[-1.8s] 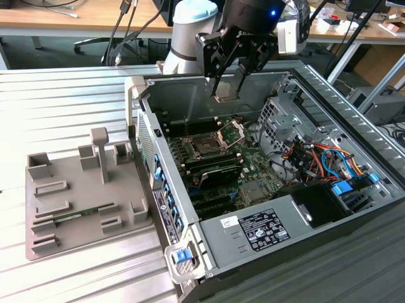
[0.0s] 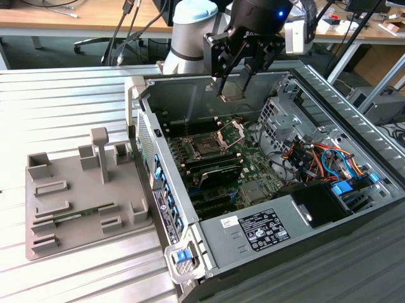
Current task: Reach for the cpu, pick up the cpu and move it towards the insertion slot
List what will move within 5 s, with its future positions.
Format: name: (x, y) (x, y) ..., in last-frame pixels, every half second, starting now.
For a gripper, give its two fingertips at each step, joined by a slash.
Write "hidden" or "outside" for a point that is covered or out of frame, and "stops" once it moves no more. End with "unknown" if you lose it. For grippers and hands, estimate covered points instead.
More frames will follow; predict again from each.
square silver CPU: (232, 92) (233, 91) (235, 91) (236, 91) (238, 90) (240, 90) (242, 90) (247, 90) (249, 90) stops
gripper: (239, 88)/(218, 92) (240, 88)/(220, 92) (242, 88)/(221, 92) (243, 88)/(223, 91) (245, 88)/(225, 91) (247, 88)/(226, 91) (248, 88)/(228, 91) (255, 87)/(236, 90) stops

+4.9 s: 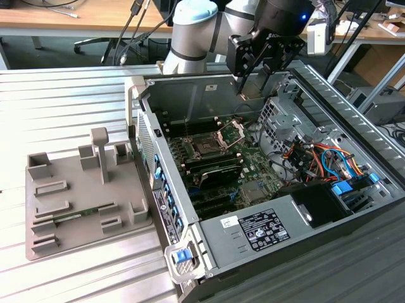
square silver CPU: (250, 90) (250, 90) (251, 90) (252, 91) (253, 91) (254, 92) (255, 92) (256, 92) stops
gripper: (257, 87)/(238, 91) (257, 88)/(238, 91) (258, 88)/(239, 91) (259, 88)/(240, 91) (260, 89)/(241, 92) (261, 89)/(242, 92) (262, 89)/(243, 92) stops

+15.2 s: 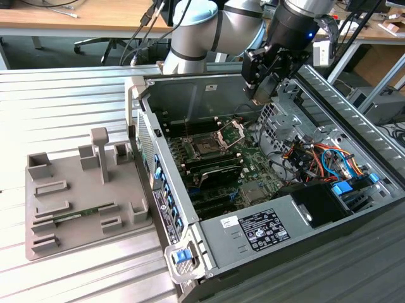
square silver CPU: (261, 96) (260, 97) (259, 97) (258, 98) (258, 98) (257, 99) (256, 100) (256, 101) (254, 101) stops
gripper: (267, 93)/(250, 96) (266, 94)/(249, 97) (265, 94)/(248, 97) (264, 95)/(247, 98) (263, 95)/(247, 98) (263, 96)/(246, 99) (262, 97)/(246, 100) (260, 98)/(244, 101) stops

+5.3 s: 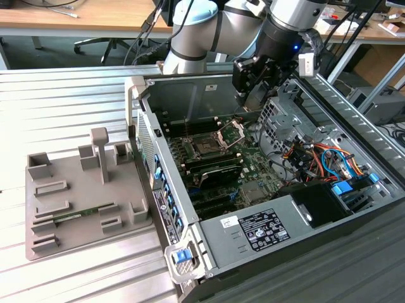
square silver CPU: (252, 103) (251, 103) (251, 104) (250, 104) (248, 102) (246, 100) (244, 100) (243, 99) stops
gripper: (257, 100)/(241, 103) (257, 100)/(240, 104) (256, 101)/(240, 104) (255, 101)/(239, 104) (253, 99)/(237, 102) (250, 97)/(234, 100) (249, 97)/(233, 100) (248, 97)/(232, 100) stops

